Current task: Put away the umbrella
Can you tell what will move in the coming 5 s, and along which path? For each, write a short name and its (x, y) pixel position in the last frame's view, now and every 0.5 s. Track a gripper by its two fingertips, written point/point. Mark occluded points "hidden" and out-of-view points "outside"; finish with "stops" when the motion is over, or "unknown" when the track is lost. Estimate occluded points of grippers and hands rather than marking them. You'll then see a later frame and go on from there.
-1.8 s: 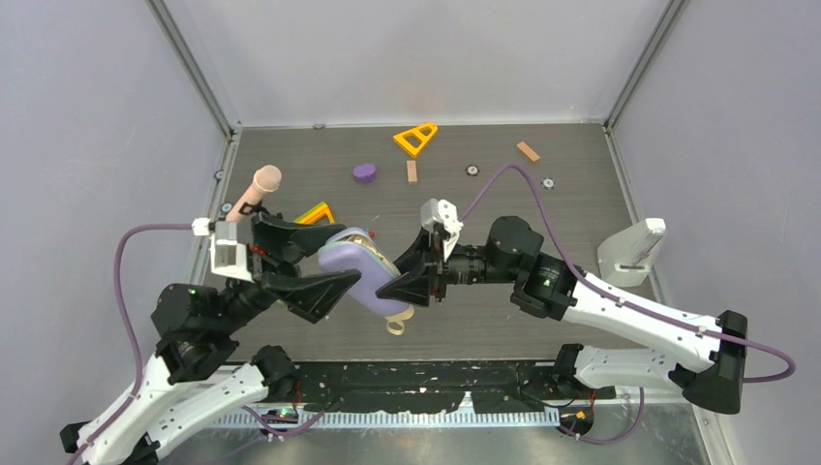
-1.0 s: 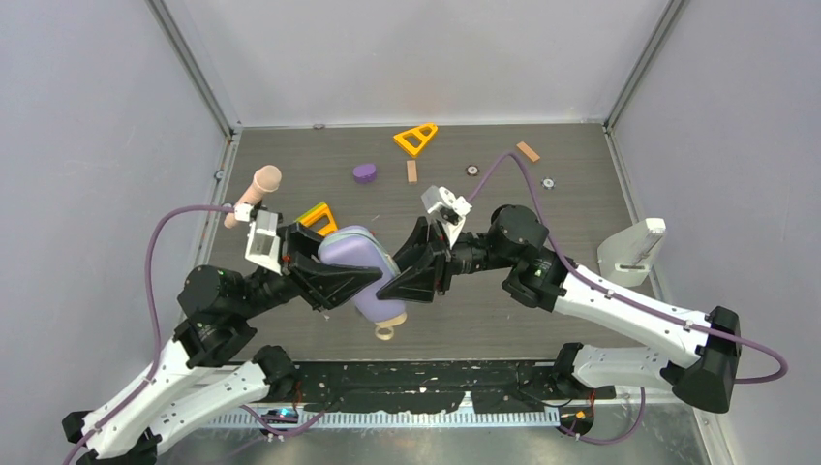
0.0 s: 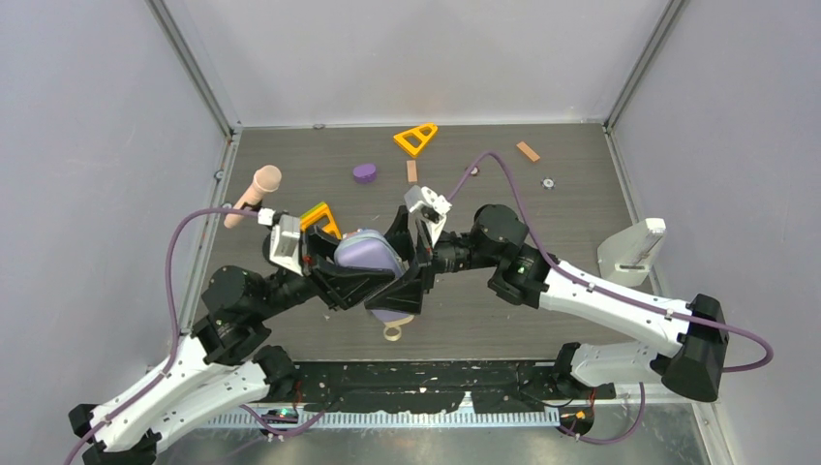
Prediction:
lavender umbrella case with beige handle: (376, 276) (372, 274) (368, 271) (397, 258) (411, 258) (415, 259) (416, 259) (416, 262) (417, 272) (422, 291) (425, 313)
robot's left gripper: (387, 250)/(391, 267) (379, 247)/(383, 265) (381, 240)/(388, 268) (326, 236)/(349, 281) (356, 220)/(377, 253) (373, 217)/(389, 241) (383, 225)/(390, 237) (387, 232)/(388, 233) (373, 228)/(374, 229) (377, 255)/(377, 257) (379, 268)/(379, 270)
robot's right gripper: (365, 305)/(358, 266) (370, 318)/(362, 281) (365, 298)/(361, 279) (398, 276)/(397, 259) (404, 279)/(409, 264) (407, 281)/(413, 268) (407, 281)/(413, 268) (408, 283)/(413, 270) (410, 288)/(417, 275) (418, 314)/(425, 300) (420, 332)/(427, 318)

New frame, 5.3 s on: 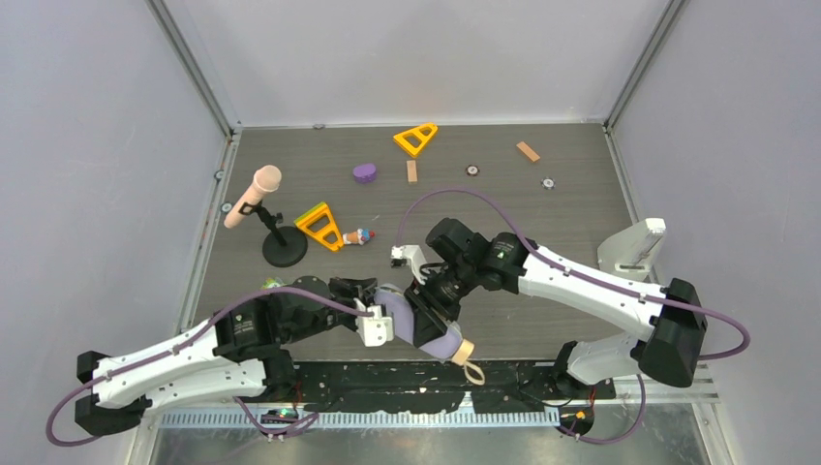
lavender umbrella case with beige handle: (421, 322) (421, 335) (423, 337) (427, 304) (412, 246) (398, 257) (392, 267) (383, 249) (372, 221) (361, 204) (358, 203)
robot's left gripper: (377, 281)/(377, 282) (380, 296)/(380, 298) (383, 279)/(378, 309) (327, 246)/(354, 289) (348, 213)/(365, 223) (374, 232)/(379, 235) (393, 271)/(397, 274) (390, 272)/(392, 275) (368, 225)/(375, 232) (358, 207)/(368, 211) (353, 206)/(363, 210)
robot's right gripper: (417, 345)/(423, 331) (414, 361)/(419, 347) (420, 356)/(426, 342) (428, 326)/(436, 310) (416, 256)/(423, 233) (394, 250)/(397, 235) (390, 256)/(389, 246) (393, 257)/(398, 237) (427, 259)/(456, 228) (377, 283)/(396, 252) (349, 282)/(363, 260)

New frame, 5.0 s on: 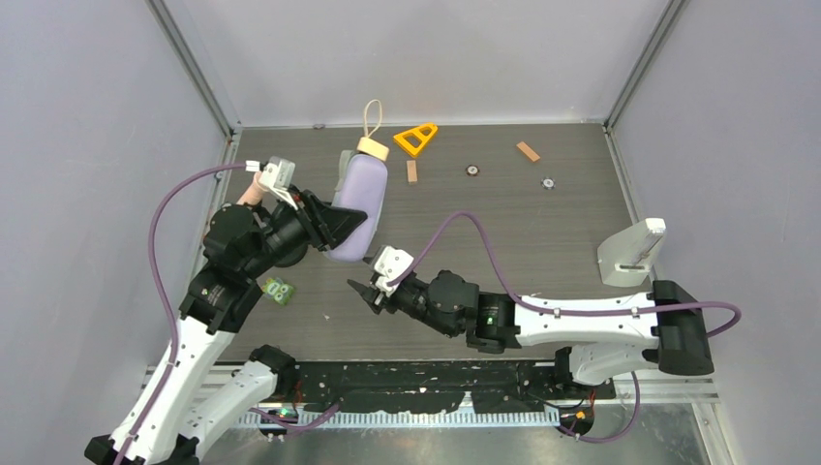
lavender umbrella case with beige handle: (358, 203) (355, 206) (356, 208) (362, 214) (361, 221) (361, 229) (362, 237) (351, 241) (352, 244) (356, 248) (365, 265)
robot's left gripper: (353, 207)/(363, 211) (353, 211)/(363, 215) (349, 210)/(359, 214) (357, 218)/(366, 226) (359, 228)/(367, 237) (362, 242)/(369, 251) (362, 244)/(369, 254) (357, 248)/(364, 260) (361, 253)/(368, 267) (368, 253)/(374, 267) (374, 253)/(380, 267)
robot's right gripper: (349, 281)/(362, 260) (354, 266)/(360, 256) (359, 255)/(359, 254) (375, 239)/(376, 238) (389, 227)/(390, 226) (391, 249)/(392, 248) (394, 253)/(395, 251) (385, 239)/(386, 238) (389, 240)/(390, 239) (395, 237)/(396, 236) (398, 238)/(399, 237)

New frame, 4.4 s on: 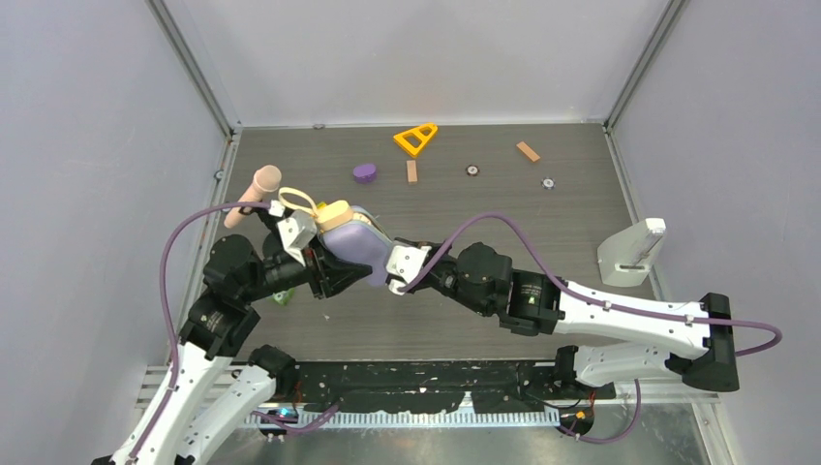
lavender umbrella case with beige handle: (355, 245) (364, 263) (372, 281) (372, 280) (372, 281) (369, 286) (369, 281) (377, 276) (414, 276) (409, 279) (405, 282)
robot's left gripper: (367, 254)/(373, 268) (374, 252)/(380, 266) (376, 287)/(380, 301) (376, 286)/(380, 300) (376, 286)/(379, 300) (380, 260)/(389, 298) (389, 267)/(392, 286) (392, 264)/(400, 282) (417, 264)/(427, 280) (409, 272)/(420, 287) (409, 273)/(420, 287)
robot's right gripper: (395, 238)/(395, 237) (398, 237)/(398, 236) (405, 254)/(426, 205) (383, 291)/(390, 243) (367, 271)/(369, 256) (368, 274)/(369, 266) (372, 280)/(377, 249) (406, 234)/(430, 207) (425, 238)/(453, 221) (421, 251)/(439, 239) (402, 258)/(417, 246)

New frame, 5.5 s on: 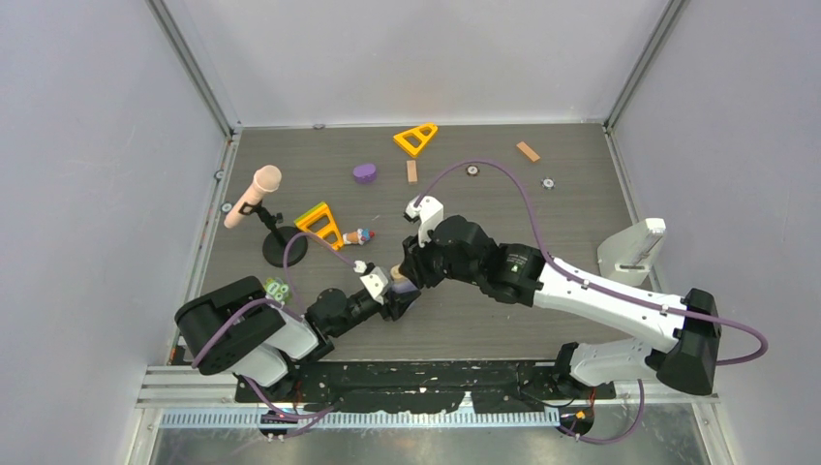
lavender umbrella case with beige handle: (404, 285) (404, 290) (403, 291) (401, 297) (397, 304) (382, 308) stops
robot's left gripper: (408, 272)/(421, 289) (405, 269)/(424, 294) (407, 271)/(422, 290) (405, 274)/(418, 288) (407, 289)/(416, 306) (394, 297)/(404, 308) (390, 305)/(403, 311) (391, 304)/(404, 309) (392, 304)/(404, 309) (393, 300)/(404, 306) (396, 306)/(407, 315)
robot's right gripper: (401, 272)/(409, 264) (393, 268)/(402, 260) (387, 278)/(395, 271) (387, 270)/(411, 253) (438, 238)/(469, 216) (435, 327)/(447, 297) (401, 341)/(409, 315) (390, 333)/(395, 317) (392, 325)/(393, 322) (401, 303)/(402, 301) (411, 278)/(412, 277)

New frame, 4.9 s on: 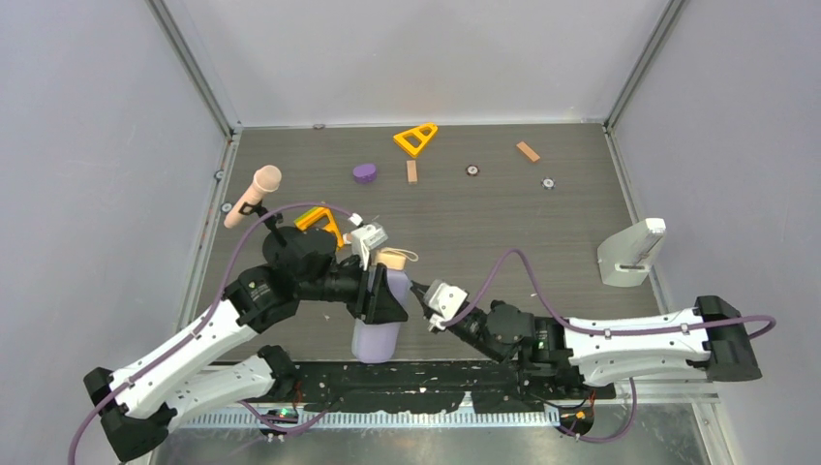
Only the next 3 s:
lavender umbrella case with beige handle: (381, 310) (382, 316) (388, 308) (408, 268) (405, 257) (392, 255) (405, 256)
robot's left gripper: (396, 305)/(406, 314) (396, 317)/(406, 328) (398, 311)/(409, 321) (421, 269)/(433, 270) (396, 251)/(420, 249) (345, 220)/(375, 225) (316, 205)/(352, 212)
robot's right gripper: (410, 282)/(410, 280) (413, 278)/(414, 277) (417, 279)/(424, 261) (445, 254)/(476, 229) (475, 235)/(511, 227) (498, 218)/(537, 216) (530, 208)/(572, 208)

